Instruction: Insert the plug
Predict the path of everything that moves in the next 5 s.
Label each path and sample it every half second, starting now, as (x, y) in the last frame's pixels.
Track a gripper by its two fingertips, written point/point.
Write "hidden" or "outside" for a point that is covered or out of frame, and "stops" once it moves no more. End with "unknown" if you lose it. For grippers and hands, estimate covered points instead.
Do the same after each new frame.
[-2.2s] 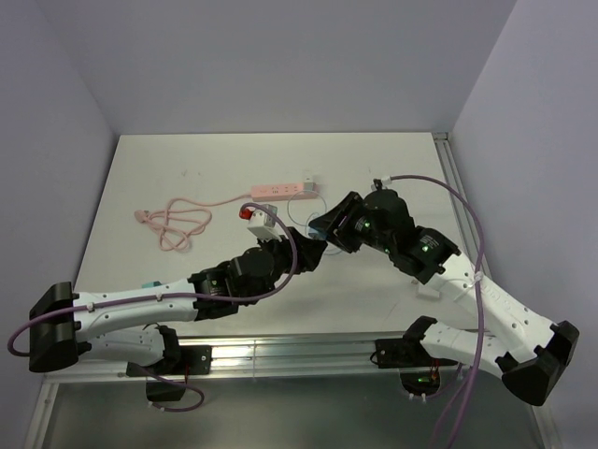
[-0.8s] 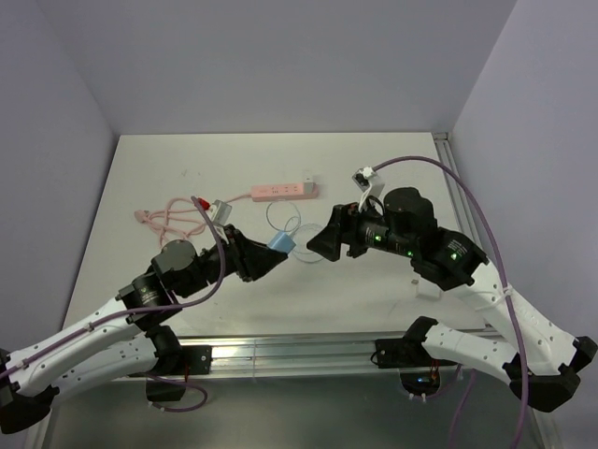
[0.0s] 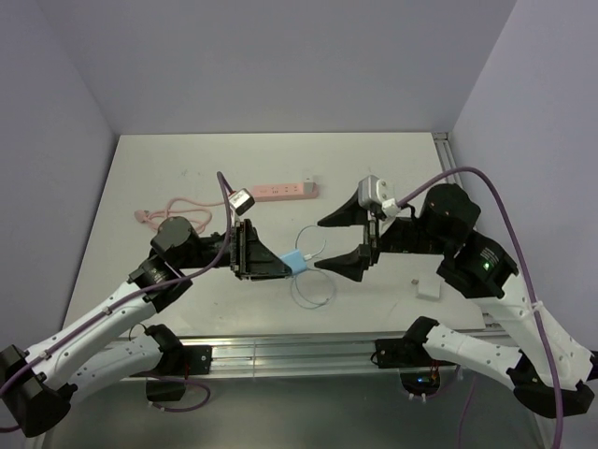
blue charger plug with cable: (293, 263) (288, 265) (281, 267) (279, 266) (278, 266) (278, 266) (277, 260) (281, 227) (299, 183) (296, 177) hidden
robot's left gripper: (291, 272)/(290, 270) (287, 274)/(284, 271) (282, 276)/(278, 274) (280, 274)/(275, 273) (280, 275)/(275, 273) (280, 275)/(275, 274) (284, 276)/(275, 272) (236, 240)/(249, 230) (213, 242)/(232, 231) (224, 248)/(242, 238) (226, 249)/(244, 240)
robot's right gripper: (313, 261)/(315, 223) (305, 271)/(299, 236) (302, 280)/(291, 241) (290, 278)/(279, 244) (289, 278)/(278, 242) (285, 277)/(276, 252) (281, 274)/(273, 249) (280, 231)/(280, 209) (299, 186)/(301, 170) (293, 182)/(292, 168) (291, 186)/(289, 172)

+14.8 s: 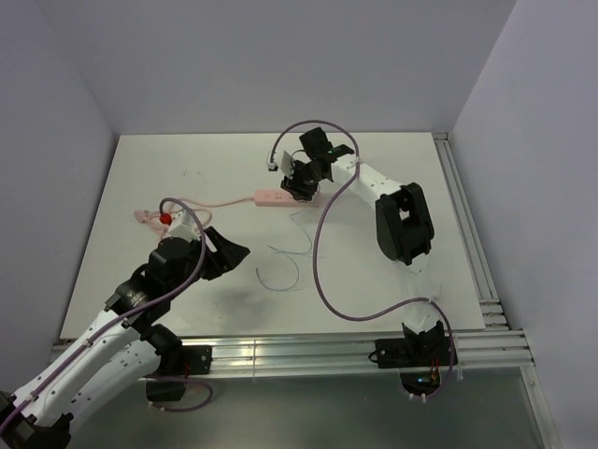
blue charger plug with cable: hidden hidden hidden hidden (291, 263) hidden (264, 229) (260, 210) (257, 211) (254, 215) (244, 220)
pink power strip: (288, 197) (289, 200) (290, 203) (286, 211) stops
robot's left gripper: (231, 256)/(247, 249) (227, 257)/(243, 250) (225, 259)/(240, 252) (221, 261)/(236, 253) (220, 261)/(235, 254) (224, 251)/(237, 246) (239, 237)/(248, 238) (245, 223)/(258, 228) (248, 219)/(265, 224) (247, 219)/(261, 223) (250, 222)/(258, 224)
robot's right gripper: (296, 202)/(298, 189) (296, 205)/(300, 193) (290, 207)/(298, 196) (282, 212)/(292, 203) (282, 260)/(293, 252) (266, 216)/(279, 207) (253, 218)/(263, 217) (252, 193)/(264, 198) (246, 200)/(258, 207) (245, 203)/(257, 209) (240, 214)/(252, 219)

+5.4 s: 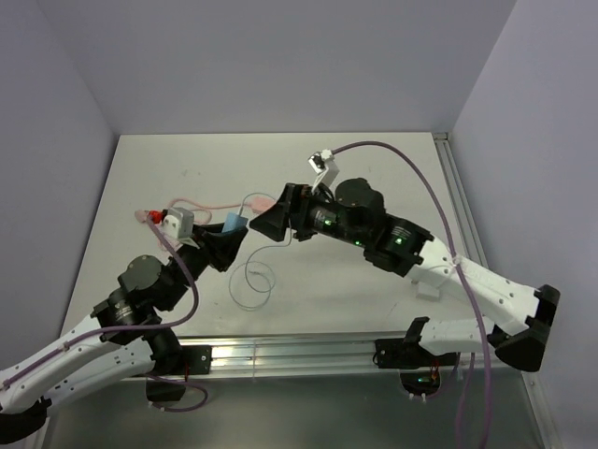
blue charger plug with cable: (235, 224) (240, 233) (245, 234) (246, 233) (246, 235) (246, 237) (247, 241) (248, 245) (246, 243) stops
robot's left gripper: (237, 223)/(246, 227) (249, 236)/(256, 242) (247, 230)/(255, 237) (249, 229)/(257, 236) (251, 230)/(258, 237) (248, 233)/(256, 240) (248, 234)/(256, 241) (252, 241)/(259, 250) (250, 239)/(257, 248) stops
robot's right gripper: (251, 221)/(275, 218) (256, 205)/(274, 194) (260, 236)/(278, 227) (249, 231)/(267, 230) (244, 228)/(256, 229) (242, 233)/(251, 232) (244, 235)/(253, 233) (252, 248)/(257, 242) (248, 243)/(254, 241) (243, 238)/(253, 239) (242, 236)/(252, 238)

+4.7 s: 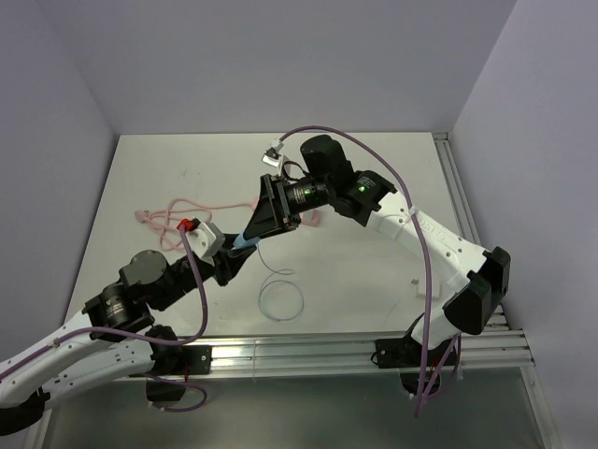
blue charger plug with cable: (244, 241) (243, 240) (287, 218) (331, 195) hidden (293, 198) (293, 203) (325, 168) (349, 124) (290, 151) (296, 194)
robot's left gripper: (248, 236)/(255, 244) (247, 235)/(254, 243) (218, 222)/(249, 243) (181, 219)/(214, 222) (179, 220)/(211, 223) (183, 222)/(215, 226) (184, 223)/(216, 228) (186, 224)/(217, 229) (187, 224)/(218, 229) (184, 227)/(215, 232) (182, 227)/(213, 232)
robot's right gripper: (243, 237)/(252, 238) (241, 237)/(249, 238) (255, 239)/(265, 234) (329, 193)/(345, 185) (332, 147)/(345, 137) (290, 199)/(297, 188) (290, 212)/(296, 200) (318, 149)/(330, 143) (368, 84)/(382, 87) (278, 192)/(289, 187) (293, 207)/(301, 198)

